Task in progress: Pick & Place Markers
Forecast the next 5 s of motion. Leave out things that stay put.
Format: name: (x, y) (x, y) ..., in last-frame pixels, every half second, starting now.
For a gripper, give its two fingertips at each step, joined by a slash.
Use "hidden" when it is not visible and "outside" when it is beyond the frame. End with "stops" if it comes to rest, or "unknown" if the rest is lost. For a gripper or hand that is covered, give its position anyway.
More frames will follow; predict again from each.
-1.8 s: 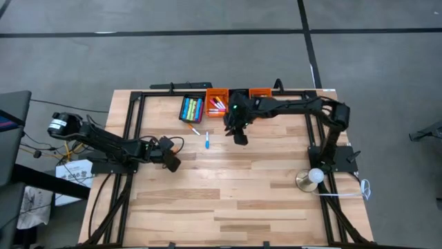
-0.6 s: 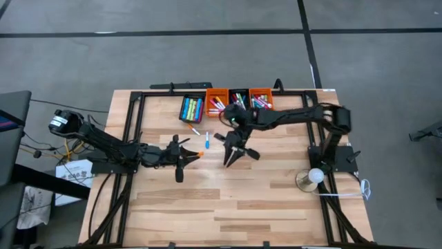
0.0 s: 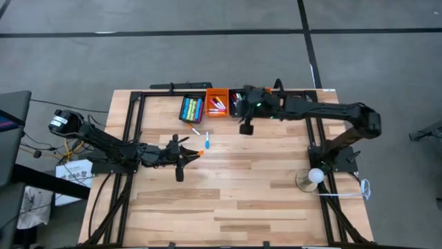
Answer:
white marker with orange cap: (195, 154) (195, 149) (199, 153) (202, 155) (202, 154) (201, 154) (202, 150) (206, 138) (212, 122) (215, 101) (214, 101)
robot's left gripper: (200, 154)/(200, 156) (200, 148)/(200, 150) (205, 150)/(205, 152) (208, 154)/(208, 156) (208, 154)/(208, 156) (208, 153)/(208, 156) (206, 151)/(207, 158) (202, 146)/(205, 155) (199, 144)/(202, 153) stops
robot's right gripper: (232, 111)/(232, 111) (243, 112)/(243, 112) (222, 143)/(221, 139) (211, 159)/(208, 150) (201, 157)/(199, 151) (200, 155)/(199, 153) (201, 153)/(200, 151) (202, 139)/(201, 137) (208, 117)/(208, 116) (214, 96)/(214, 94) (214, 95)/(214, 94)

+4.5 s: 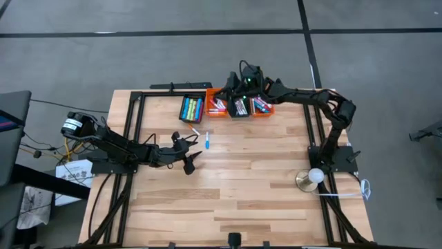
robot's left gripper: (198, 143)/(202, 152) (198, 142)/(202, 151) (198, 143)/(202, 151) (198, 140)/(202, 147) (210, 136)/(215, 142) (202, 138)/(205, 146) (200, 131)/(203, 139) (189, 119)/(193, 128) (187, 112)/(191, 121) stops
robot's right gripper: (214, 96)/(214, 94) (214, 95)/(214, 94) (210, 95)/(212, 90) (214, 95)/(217, 87) (235, 101)/(237, 93) (239, 115)/(240, 107) (229, 128)/(228, 120) (202, 136)/(203, 129) (196, 139)/(197, 134) (197, 135)/(199, 130) (197, 138)/(199, 130)

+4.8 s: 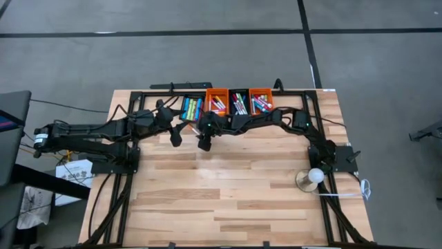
white marker with orange cap: (194, 129) (194, 130) (194, 130) hidden hidden hidden (209, 131) stops
robot's left gripper: (186, 111)/(191, 120) (186, 111)/(191, 120) (186, 111)/(191, 120) (186, 111)/(191, 120) (189, 115)/(193, 124) (202, 123)/(204, 132) (208, 127)/(211, 134) (209, 127)/(213, 134) (208, 129)/(211, 135) (209, 130)/(211, 135) (210, 132)/(210, 133)
robot's right gripper: (196, 136)/(198, 129) (197, 137)/(199, 130) (199, 137)/(200, 135) (201, 144)/(201, 144) (203, 149)/(203, 149) (218, 151)/(218, 151) (238, 130)/(238, 130) stops

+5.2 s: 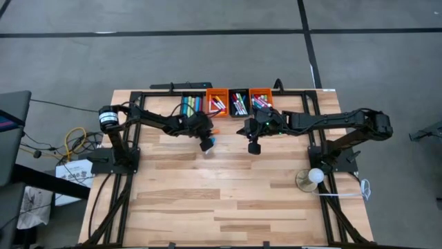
white marker with orange cap: (211, 132) (217, 129) (216, 100) stops
robot's left gripper: (211, 133)/(212, 135) (216, 129)/(217, 130) (217, 104)/(218, 105) (217, 101)/(219, 102) (217, 101)/(220, 104) (219, 131)/(223, 136) (210, 138)/(214, 142) (209, 140)/(213, 144) (207, 143)/(210, 147) (208, 143)/(209, 144) (211, 126)/(212, 127)

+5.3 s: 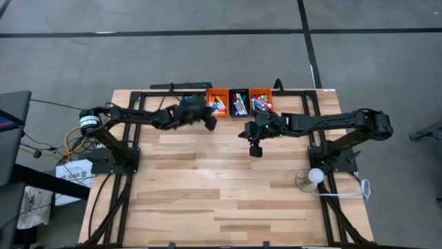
white marker with blue cap: (211, 111) (215, 101) (219, 104) (219, 107) stops
robot's left gripper: (213, 109)/(214, 110) (216, 99)/(217, 100) (218, 99)/(219, 100) (216, 96)/(220, 99) (220, 102)/(223, 107) (181, 113)/(183, 119) (167, 112)/(169, 118) (175, 124)/(176, 130) (178, 134)/(179, 139) stops
robot's right gripper: (238, 137)/(238, 136) (238, 136)/(238, 136) (238, 136)/(238, 136) (238, 136)/(238, 136) (238, 137)/(238, 137) (239, 145)/(239, 145) (274, 147)/(274, 147) (288, 145)/(288, 145) (281, 150)/(281, 150) stops

